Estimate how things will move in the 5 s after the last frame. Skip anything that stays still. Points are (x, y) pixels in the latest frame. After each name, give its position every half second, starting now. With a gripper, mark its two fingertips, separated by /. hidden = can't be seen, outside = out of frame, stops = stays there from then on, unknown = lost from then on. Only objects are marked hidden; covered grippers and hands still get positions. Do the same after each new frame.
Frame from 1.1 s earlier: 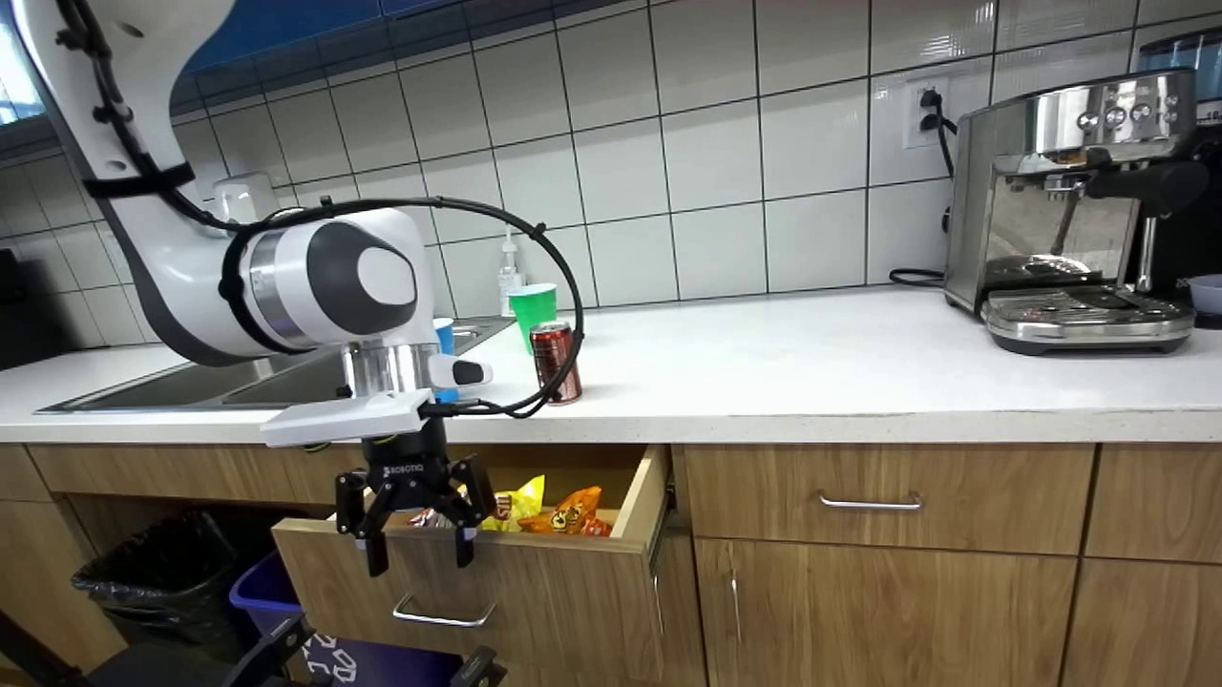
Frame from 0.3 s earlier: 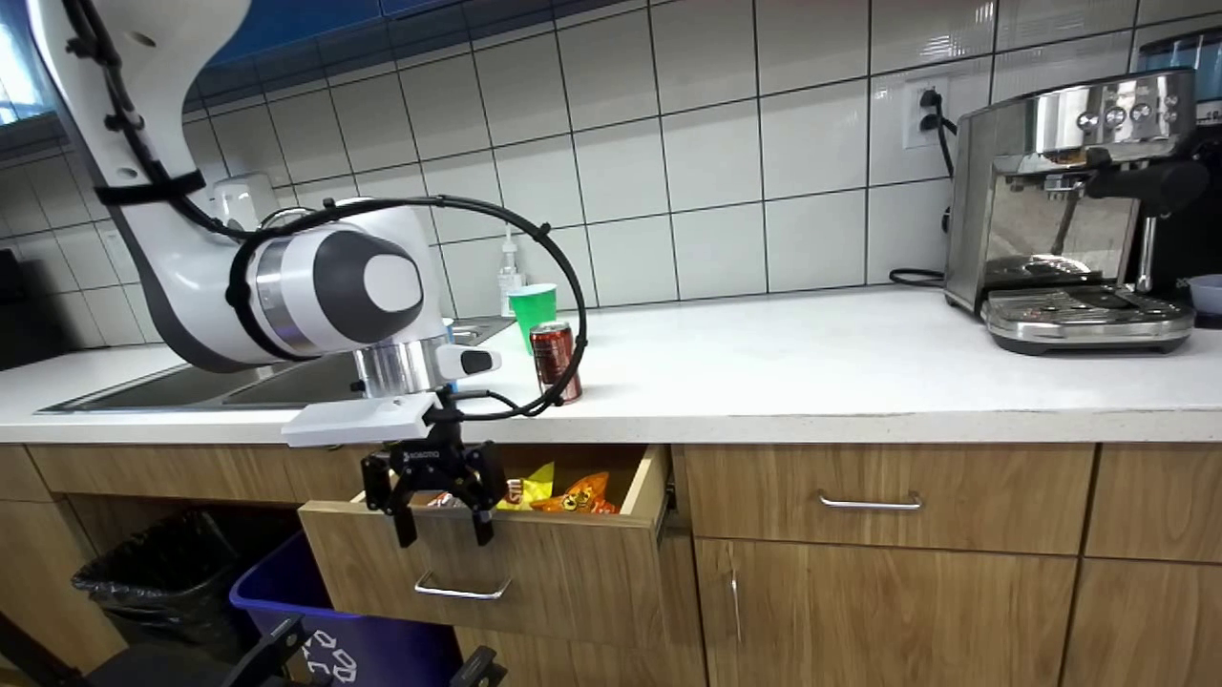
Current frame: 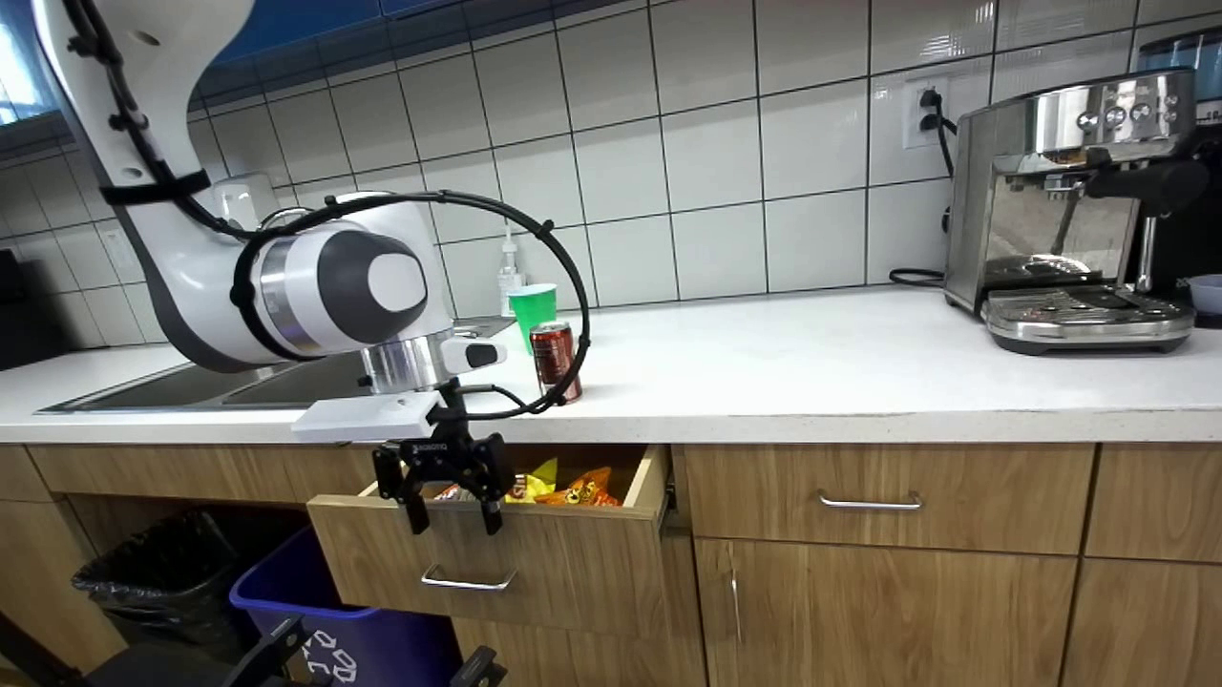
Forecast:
wooden snack drawer with metal handle: (495, 544) (496, 540) (498, 538) (502, 534) (508, 529) (516, 521) (523, 513) (530, 506) stops
gripper: (492, 529)/(421, 531) (497, 522)/(428, 525) (501, 517)/(433, 520) (507, 508)/(441, 512) (515, 507)/(451, 509) (529, 508)/(468, 509) (539, 499)/(479, 501) (547, 488)/(490, 490) (554, 480)/(498, 482) (554, 485)/(498, 487) (527, 527)/(466, 526)

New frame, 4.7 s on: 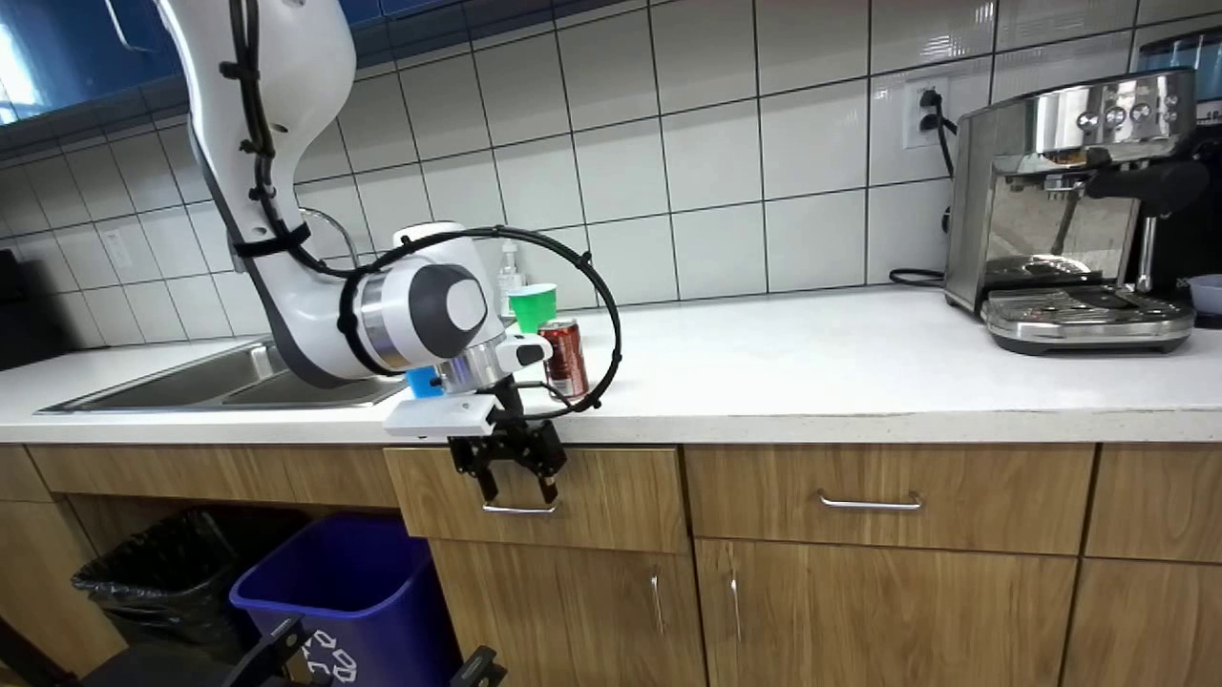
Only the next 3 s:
gripper: (549, 499)/(492, 500) (516, 532)/(453, 530) (516, 478)/(452, 480) (512, 412)/(446, 421) (493, 366)/(429, 375) (480, 355)/(414, 363) (473, 364)/(405, 371)

